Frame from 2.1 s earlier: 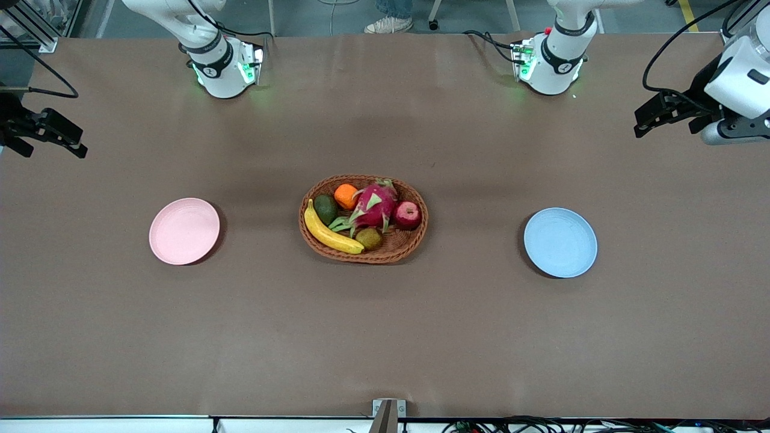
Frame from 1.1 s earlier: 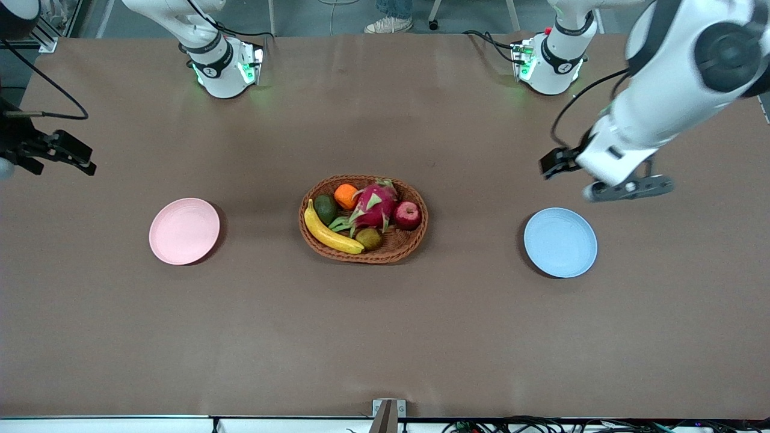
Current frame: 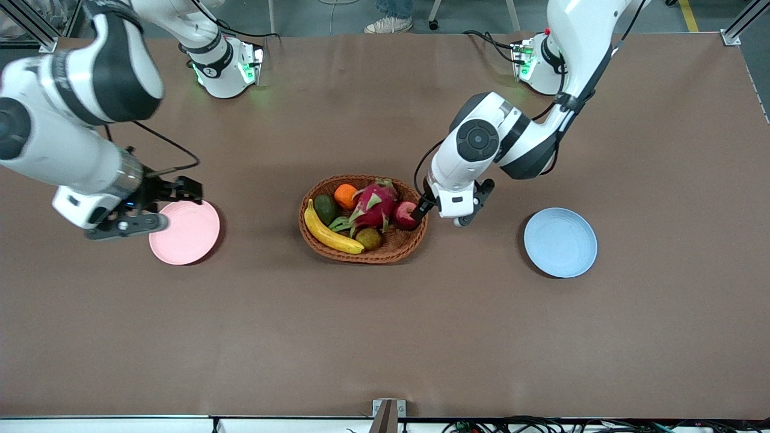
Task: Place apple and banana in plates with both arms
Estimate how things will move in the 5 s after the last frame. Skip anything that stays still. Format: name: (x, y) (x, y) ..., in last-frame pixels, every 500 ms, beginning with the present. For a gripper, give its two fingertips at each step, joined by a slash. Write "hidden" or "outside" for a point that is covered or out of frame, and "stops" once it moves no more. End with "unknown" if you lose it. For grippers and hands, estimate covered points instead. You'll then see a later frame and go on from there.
red apple: (407, 215) (407, 215) (407, 215) (410, 216) (415, 216) (421, 216) (467, 221) (516, 225) (565, 229) stops
yellow banana: (330, 233) (330, 233) (330, 233) (330, 233) (330, 233) (330, 233) (330, 233) (330, 233) (330, 233) (288, 244) (243, 255)
robot's left gripper: (417, 214)/(435, 187) (405, 221)/(417, 192) (404, 227)/(414, 198) (401, 226)/(412, 199) (401, 227)/(409, 205) (414, 229)/(423, 204) (483, 239)/(499, 217) (570, 246)/(589, 226) (562, 240)/(582, 223) stops
robot's right gripper: (162, 209)/(202, 201) (243, 216)/(280, 209) (282, 212)/(316, 208) (288, 208)/(316, 205) (292, 204)/(316, 203) (294, 204)/(318, 202) (296, 204)/(317, 202) (302, 204)/(314, 203) (306, 204)/(311, 204) (306, 207)/(309, 206) (248, 215)/(251, 216)

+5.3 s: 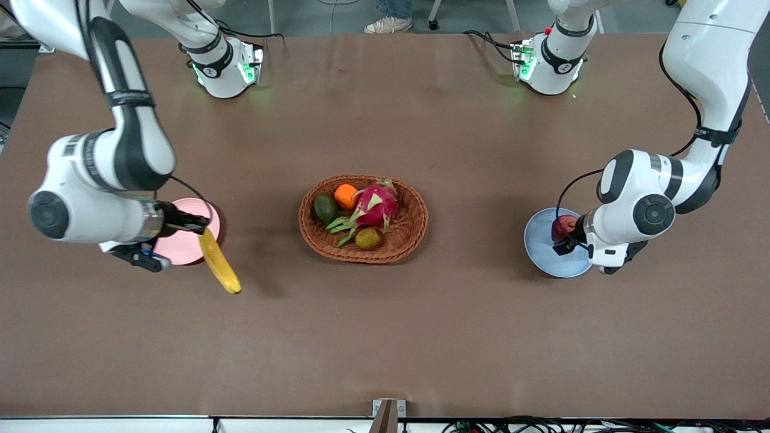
yellow banana: (218, 261) (205, 250) (191, 240) (187, 228) (194, 225) stops
robot's left gripper: (559, 245)/(583, 224) (587, 238)/(621, 219) (626, 209)/(673, 196) (639, 169)/(687, 163) (637, 158)/(685, 153) (632, 154)/(680, 150) (632, 148)/(680, 144) (629, 150)/(678, 146) (613, 149)/(662, 147) (627, 148)/(679, 147) (634, 146)/(687, 148)
robot's right gripper: (201, 220)/(204, 221) (159, 208)/(162, 209) (156, 200)/(159, 200) (154, 201)/(164, 203) (95, 202)/(128, 207) (27, 203)/(74, 206) outside/(49, 184) (5, 174)/(57, 176) (8, 162)/(59, 164) stops

